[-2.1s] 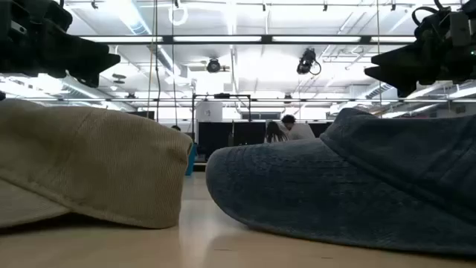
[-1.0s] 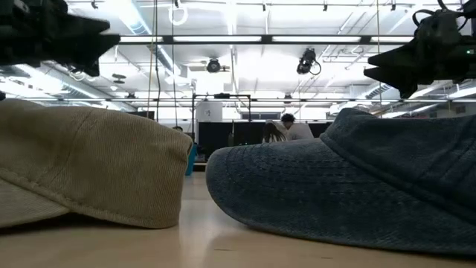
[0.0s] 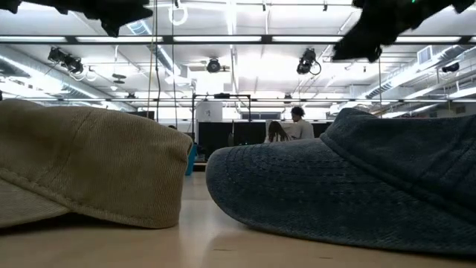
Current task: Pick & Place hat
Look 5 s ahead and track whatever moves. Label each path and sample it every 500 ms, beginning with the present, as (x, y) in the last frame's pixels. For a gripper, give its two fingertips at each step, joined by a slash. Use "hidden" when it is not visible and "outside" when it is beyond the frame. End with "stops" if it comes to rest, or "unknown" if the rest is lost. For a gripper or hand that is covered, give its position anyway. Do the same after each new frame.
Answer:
light beige baseball cap: hidden hidden hidden hidden hidden hidden (303, 83) (325, 75) (322, 105) (316, 126) (316, 135)
robot's left gripper: (153, 15)/(150, 4) (157, 24)/(153, 14) (157, 24)/(154, 14) (157, 24)/(153, 14) (157, 25)/(154, 15) (157, 25)/(154, 16) (156, 30)/(152, 21) (154, 35)/(150, 27) stops
robot's right gripper: (332, 55)/(330, 65) (308, 122)/(310, 127) (295, 147)/(301, 156) (283, 129)/(287, 141) (294, 163)/(294, 167) (299, 154)/(299, 154) (305, 70)/(305, 70) (347, 63)/(347, 63) (337, 94)/(337, 94) (340, 120)/(340, 120) (339, 131)/(331, 132)

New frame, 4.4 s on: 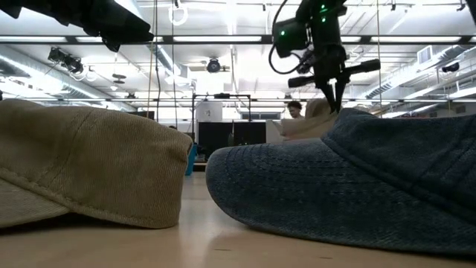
light beige baseball cap: (316, 124) (316, 133) (316, 142) (316, 145) (316, 145) (316, 145) hidden hidden (324, 137) (327, 147) hidden
robot's right gripper: (339, 116)/(339, 116) (339, 131)/(333, 132) (340, 122)/(331, 123) (324, 102)/(321, 104) (325, 112)/(325, 114) (319, 139)/(321, 140) (311, 150)/(312, 149) (316, 138)/(316, 138) (336, 125)/(336, 125) (325, 146)/(325, 146) (326, 141)/(322, 138)

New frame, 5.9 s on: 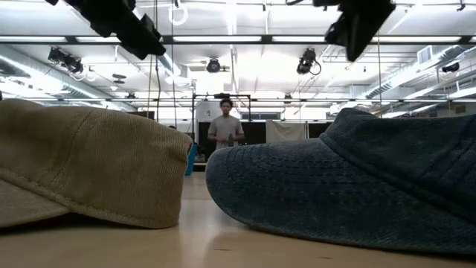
tan baseball cap: hidden hidden hidden hidden hidden hidden (443, 119) (407, 74) (368, 92) (341, 120) (337, 132)
robot's left gripper: (163, 51)/(150, 39) (168, 58)/(155, 46) (174, 64)/(166, 54) (178, 66)/(172, 59) (178, 66)/(172, 59) (178, 66)/(172, 59) (180, 64)/(174, 57) (180, 64)/(174, 57) (182, 60)/(177, 52) stops
robot's right gripper: (358, 56)/(353, 60) (404, 63)/(401, 70) outside outside outside outside outside (389, 51)/(389, 51) (358, 71)/(358, 71) (338, 118)/(338, 118) (340, 138)/(336, 135)

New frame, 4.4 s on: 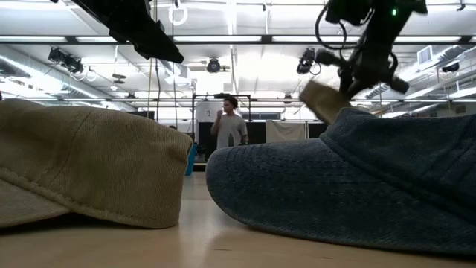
tan baseball cap: (88, 162) (88, 162) (88, 162) (88, 162) (88, 162) (88, 162) (88, 162) (88, 162) (88, 162) (128, 146) (180, 122)
tan baseball cap: (342, 118) (338, 130) (335, 139) (335, 143) stops
blue denim cap: (357, 182) (357, 182) (357, 182) (357, 182) (357, 182) (357, 182) (357, 182) (357, 182) (357, 182) (381, 179) (394, 177)
robot's left gripper: (182, 60)/(177, 52) (183, 60)/(177, 52) (183, 60)/(178, 52) (183, 60)/(178, 52) (183, 60)/(178, 51) (183, 60)/(178, 51) (165, 60)/(153, 47) (75, 83)/(31, 57) (41, 124)/outside (52, 121)/(48, 119) (228, 66)/(228, 65)
robot's right gripper: (338, 108)/(338, 108) (341, 137)/(338, 136) (342, 137)/(335, 128) (319, 112)/(318, 109) (332, 158)/(332, 158) (332, 132)/(331, 132) (310, 87)/(309, 91) (271, 80)/(268, 90) (271, 80)/(269, 91) (273, 77)/(268, 87) (274, 46)/(262, 59)

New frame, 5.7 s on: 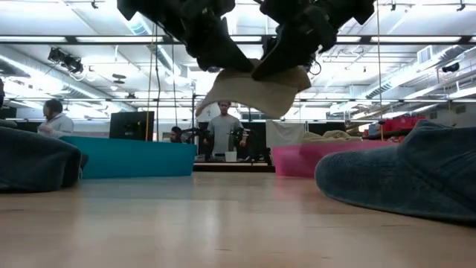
tan baseball cap: (254, 89) (269, 111) (313, 75) (343, 107) (335, 127) (323, 136) (323, 136) (322, 142) (326, 139) (332, 136) (332, 137)
robot's left gripper: (251, 67)/(251, 67) (248, 74)/(249, 70) (246, 77)/(247, 72) (246, 80)/(247, 75) (244, 84)/(247, 81) (243, 86)/(246, 82) (243, 86)/(246, 82) (243, 86)/(245, 82) (224, 63)/(224, 58) (115, 54)/(107, 42) (94, 46)/(84, 34)
robot's right gripper: (254, 80)/(248, 82) (265, 95)/(265, 95) (331, 57)/(331, 57) (373, 96)/(372, 96) (361, 136)/(360, 136) (342, 134)/(334, 131) (331, 102)/(323, 100) (327, 143)/(327, 143) (331, 130)/(330, 130) (318, 92)/(318, 92) (330, 134)/(331, 133)

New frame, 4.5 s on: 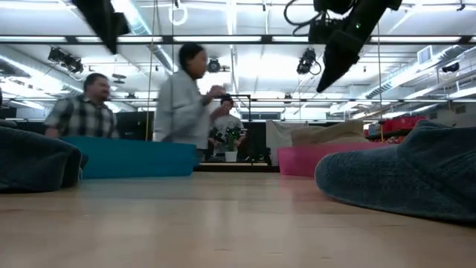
tan baseball cap: (332, 136) (332, 137) (342, 143) (343, 139) stops
dark blue denim cap: (39, 161) (39, 161) (39, 161) (39, 161) (39, 161) (39, 161) (42, 157) (50, 148) (117, 107) (138, 125) (130, 152)
robot's left gripper: (115, 54)/(107, 42) (94, 46)/(84, 34) (95, 46)/(84, 34) (64, 45)/(48, 28) (16, 85)/outside (40, 106)/(10, 97) (13, 149)/outside (13, 147)/(11, 147) (145, 79)/(144, 79) (160, 116)/(160, 116) (147, 151)/(146, 151)
robot's right gripper: (318, 92)/(318, 92) (330, 134)/(331, 133) (351, 146)/(351, 145) (322, 111)/(326, 111) (288, 85)/(291, 91) stops

